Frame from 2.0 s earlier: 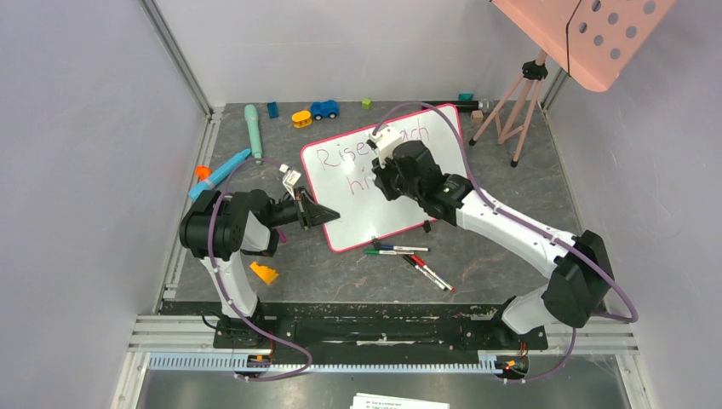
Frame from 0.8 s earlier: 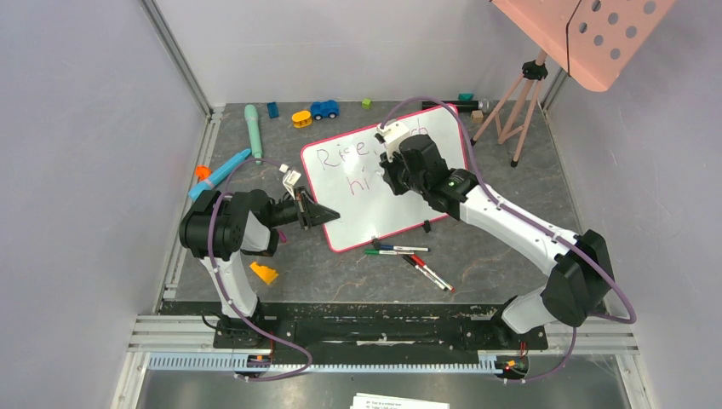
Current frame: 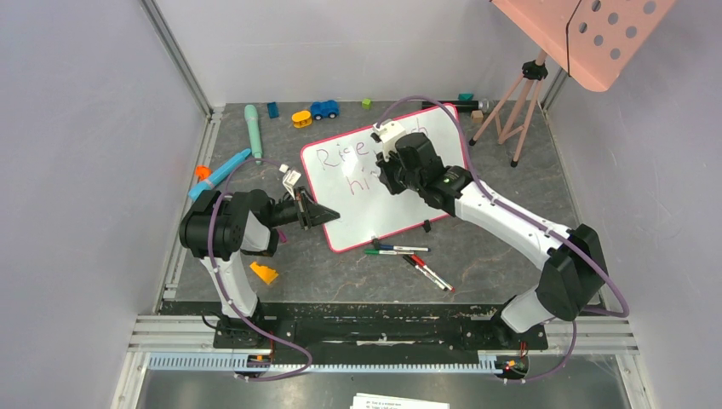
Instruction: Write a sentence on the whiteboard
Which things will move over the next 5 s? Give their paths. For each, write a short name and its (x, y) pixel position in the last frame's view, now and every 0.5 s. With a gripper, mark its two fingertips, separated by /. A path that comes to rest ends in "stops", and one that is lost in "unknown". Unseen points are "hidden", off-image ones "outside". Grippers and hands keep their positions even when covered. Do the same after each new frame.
white marker with magenta tip: (380, 169) (382, 172) (382, 170) (382, 168) (388, 180) (388, 185) (388, 185) (393, 171) stops
robot's right gripper: (383, 176)/(384, 175) (385, 181)/(386, 180) (386, 177)/(387, 177) (386, 176)/(387, 175) (391, 188)/(392, 187) (390, 195)/(391, 195) (386, 187)/(387, 187) (393, 169)/(394, 168) stops

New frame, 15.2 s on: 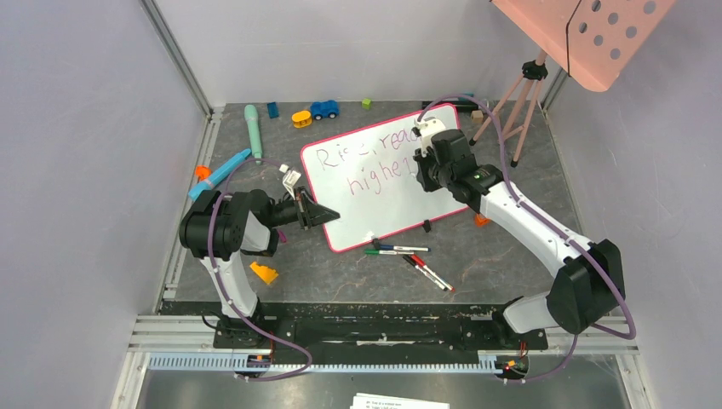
white marker with magenta tip: (420, 171) (419, 166) (417, 161) (417, 159) (420, 157) (430, 158) (436, 140) (437, 157) (438, 174) (435, 175) (431, 173)
robot's left gripper: (340, 214)/(340, 215) (340, 214)/(340, 215) (340, 214)/(340, 215) (340, 214)/(340, 215) (340, 214)/(340, 215) (340, 216)/(342, 225) (324, 213)/(333, 226) (306, 210)/(325, 218) (295, 200)/(317, 208) (285, 192)/(306, 194) (279, 188)/(296, 187)
robot's right gripper: (420, 176)/(421, 175) (419, 173)/(420, 172) (417, 164)/(419, 163) (418, 162)/(419, 162) (420, 160)/(421, 160) (427, 156)/(428, 156) (432, 137)/(434, 137) (433, 151)/(434, 150) (439, 175)/(440, 175) (433, 178)/(434, 178) (428, 177)/(430, 176)

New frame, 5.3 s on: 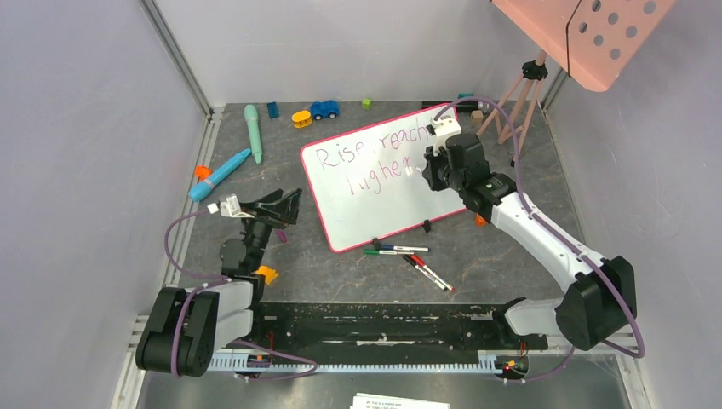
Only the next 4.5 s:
white marker with magenta tip: (429, 172) (429, 173) (436, 167) (437, 161) (436, 157) (435, 154) (434, 155) (435, 157) (437, 158) (430, 157)
robot's left gripper: (280, 189)/(298, 188) (285, 193)/(303, 193) (291, 201)/(308, 199) (290, 203)/(308, 195) (251, 175)/(277, 163) (249, 209)/(275, 191) (262, 229)/(280, 216) (270, 237)/(286, 227) (277, 234)/(279, 232) (269, 228)/(269, 228)
robot's right gripper: (426, 172)/(427, 171) (427, 173)/(428, 172) (431, 169)/(433, 169) (438, 160)/(439, 160) (434, 149)/(435, 148) (429, 151)/(431, 150) (429, 152)/(431, 152) (431, 154)/(432, 153) (434, 154)/(436, 154) (427, 155)/(428, 155)

